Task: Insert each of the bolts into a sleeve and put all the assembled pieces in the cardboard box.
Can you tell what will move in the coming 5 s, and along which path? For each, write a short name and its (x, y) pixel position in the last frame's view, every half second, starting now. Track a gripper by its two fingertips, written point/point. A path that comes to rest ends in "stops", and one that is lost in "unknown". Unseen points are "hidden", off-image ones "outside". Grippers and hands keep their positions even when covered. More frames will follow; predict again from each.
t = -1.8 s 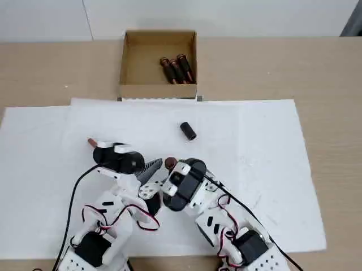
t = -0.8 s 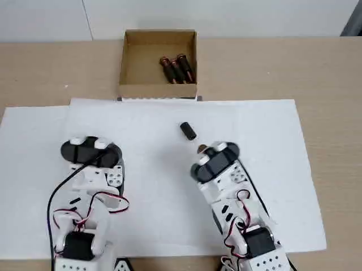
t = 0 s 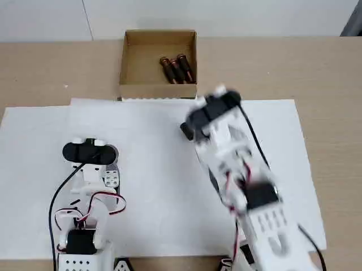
right gripper: (197, 122)/(209, 116) (180, 104)/(190, 98) (163, 86)/(172, 79) (156, 79)/(168, 70) (160, 84)/(175, 73) (167, 100)/(183, 91) (172, 113)/(188, 107) (175, 122)/(190, 116) (179, 130)/(192, 125) (185, 128)/(198, 124) (193, 120)/(206, 116)

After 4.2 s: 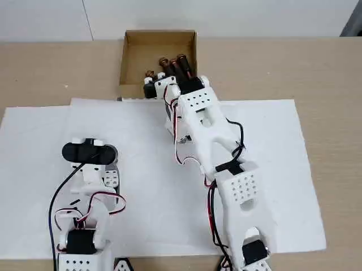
copper bolt: hidden hidden hidden hidden (101, 151) (101, 151) (101, 151) (101, 151) (102, 151) (106, 152) (109, 151)
left gripper: (105, 148)/(112, 148) (105, 148)/(112, 148) (106, 148)/(112, 148) (100, 146)/(108, 146) (90, 135)/(102, 138) (93, 125)/(105, 136) (96, 134)/(96, 151) (99, 142)/(96, 160) (103, 143)/(98, 157) (110, 145)/(106, 156) (113, 147)/(110, 156)
right gripper: (180, 134)/(193, 129) (188, 125)/(201, 120) (197, 116)/(209, 112) (222, 133)/(234, 131) (238, 152)/(250, 151) (247, 155)/(260, 155) (247, 155)/(259, 155) (246, 149)/(259, 149) stops

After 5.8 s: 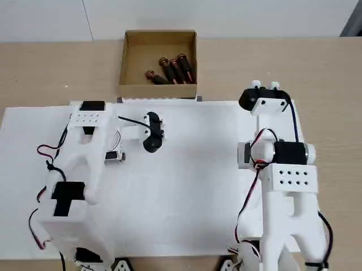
copper bolt: (111, 150) (120, 132) (128, 125) (126, 137) (128, 141) (132, 143) (141, 146) (151, 148) (152, 151) (155, 160) (160, 165)
black sleeve: hidden hidden (264, 150) (260, 165) hidden hidden (176, 160) (170, 164) (169, 166) hidden hidden
left gripper: (116, 149)/(114, 156) (123, 129)/(124, 137) (127, 119)/(134, 126) (120, 130)/(132, 133) (123, 130)/(134, 130) (123, 134)/(134, 131) (129, 135)/(141, 132) (138, 134)/(150, 131) (139, 137)/(152, 132) (148, 142)/(160, 139) (155, 147)/(167, 147)
right gripper: (246, 148)/(259, 148) (248, 146)/(261, 146) (253, 150)/(267, 149) (251, 164)/(266, 161) (243, 152)/(257, 149) (198, 158)/(212, 152) (168, 163)/(181, 155) (163, 167)/(175, 157) (161, 169)/(173, 159) stops

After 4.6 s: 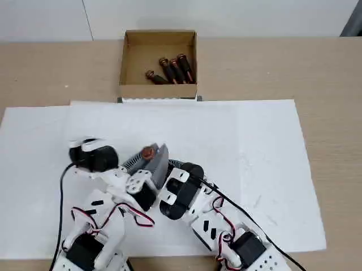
copper bolt: (158, 165) (160, 165) (167, 171) (179, 158) (190, 144) (200, 134) hidden hidden hidden hidden (153, 47)
black sleeve: hidden hidden hidden hidden hidden (199, 132) hidden hidden hidden hidden (149, 48)
left gripper: (155, 145)/(165, 144) (154, 147)/(167, 148) (152, 142)/(176, 146) (139, 144)/(157, 147) (127, 147)/(138, 147) (117, 149)/(123, 148) stops
right gripper: (159, 171)/(170, 160) (160, 170)/(171, 160) (161, 170)/(171, 160) (171, 156)/(183, 148) (182, 143)/(194, 136) (188, 123)/(201, 117) (176, 76)/(188, 71) (162, 53)/(172, 47) (152, 59)/(161, 50) (152, 57)/(164, 46) (153, 54)/(167, 41)

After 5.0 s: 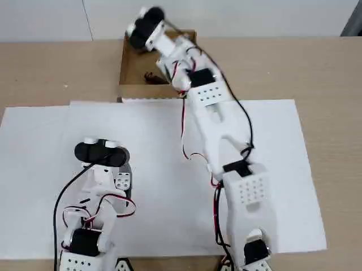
right gripper: (153, 54)/(167, 41) (181, 48)/(198, 38) (211, 64)/(227, 58) (228, 98)/(244, 94) (230, 122)/(242, 119) (229, 144)/(238, 141) (231, 154)/(238, 151) stops

